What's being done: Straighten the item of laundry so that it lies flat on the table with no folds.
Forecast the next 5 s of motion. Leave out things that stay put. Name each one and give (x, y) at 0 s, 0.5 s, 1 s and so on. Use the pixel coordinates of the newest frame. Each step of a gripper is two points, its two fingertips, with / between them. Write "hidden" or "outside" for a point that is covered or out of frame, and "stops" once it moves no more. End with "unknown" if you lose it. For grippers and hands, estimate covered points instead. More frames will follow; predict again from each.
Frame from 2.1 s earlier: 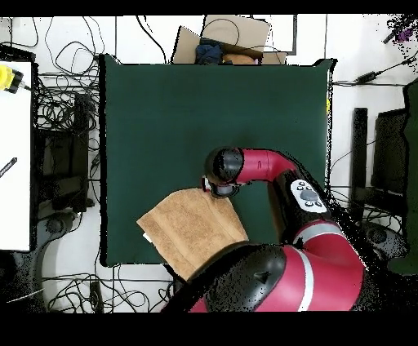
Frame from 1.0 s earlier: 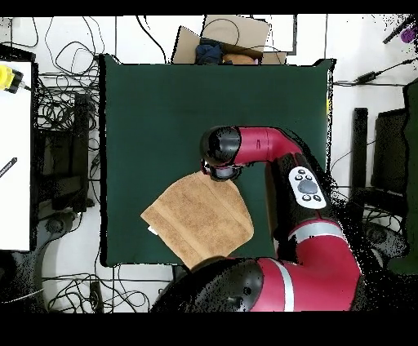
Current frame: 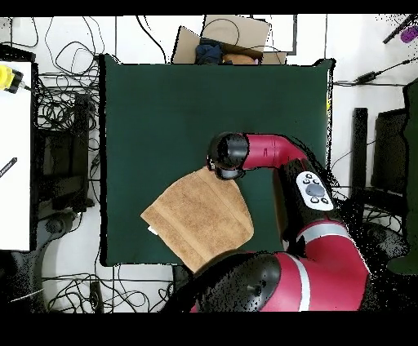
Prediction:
gripper: (217, 164)/(229, 163) (217, 162)/(228, 160) (219, 161)/(220, 161) (220, 161)/(220, 161) (220, 162)/(220, 162) (222, 168)/(222, 168) (224, 171)/(224, 171) (227, 172)/(227, 172) (227, 169)/(227, 169) stops

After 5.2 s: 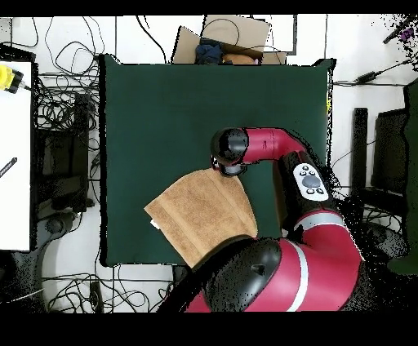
tan towel: (203, 217) (203, 216) (203, 215) (205, 211) (208, 202) (211, 194) (212, 191) (212, 191) (212, 192) stops
gripper: (227, 166)/(227, 166) (226, 165)/(226, 165) (226, 164)/(226, 164) (226, 160)/(226, 160) (228, 151)/(228, 151) (231, 142)/(231, 142) (230, 136)/(230, 136) (228, 138)/(228, 138) (222, 141)/(232, 139) (226, 141)/(228, 141) (233, 147)/(233, 147)

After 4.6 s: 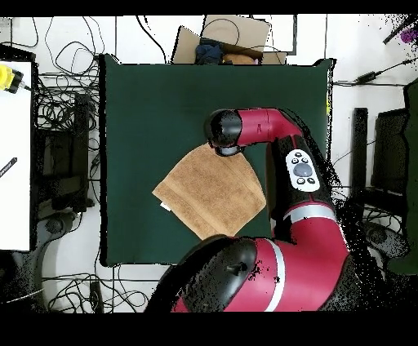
gripper: (227, 141)/(227, 141) (235, 149)/(235, 149) (249, 162)/(252, 162) (241, 167)/(254, 166) (241, 168)/(253, 167) (239, 172)/(251, 171) (248, 180)/(260, 179) (265, 185)/(278, 186) (262, 192)/(274, 192) stops

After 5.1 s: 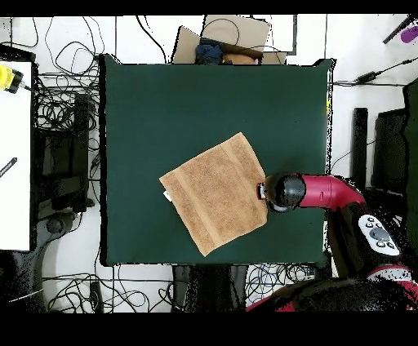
gripper: (262, 192)/(274, 191) (262, 192)/(265, 192) (263, 192)/(263, 192) (263, 192)/(263, 192) (267, 192)/(267, 192) (284, 186)/(284, 186) (287, 183)/(287, 183) (285, 184)/(285, 184) (284, 184)/(284, 184) (278, 187)/(278, 187) (268, 195)/(268, 195)

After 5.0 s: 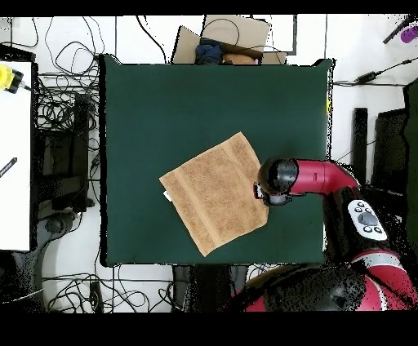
gripper: (267, 196)/(267, 196) (265, 198)/(266, 198) (264, 199)/(276, 198) (264, 199)/(276, 198) (264, 200)/(276, 199) (264, 196)/(276, 195) (258, 199)/(269, 198) (253, 202)/(265, 201) (254, 202)/(265, 201) (258, 202)/(259, 202) (258, 202)/(259, 202)

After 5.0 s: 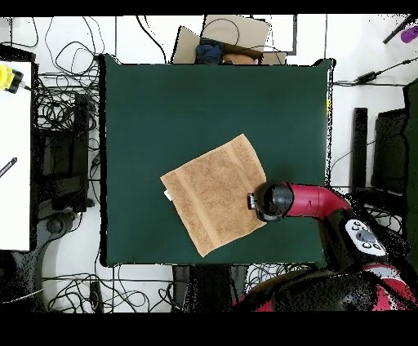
tan towel: (219, 195) (219, 195) (218, 195) (216, 194) (216, 194) (213, 194) (212, 195) (219, 196) (229, 195) (232, 194) (241, 187)
gripper: (258, 202)/(259, 202) (258, 202)/(259, 202) (258, 203)/(259, 202) (250, 204)/(251, 204) (250, 203)/(251, 203) (249, 206)/(250, 205) (237, 206)/(238, 206) (248, 207)/(249, 207) (258, 197)/(259, 197) (260, 196)/(261, 196) (270, 189)/(271, 188)

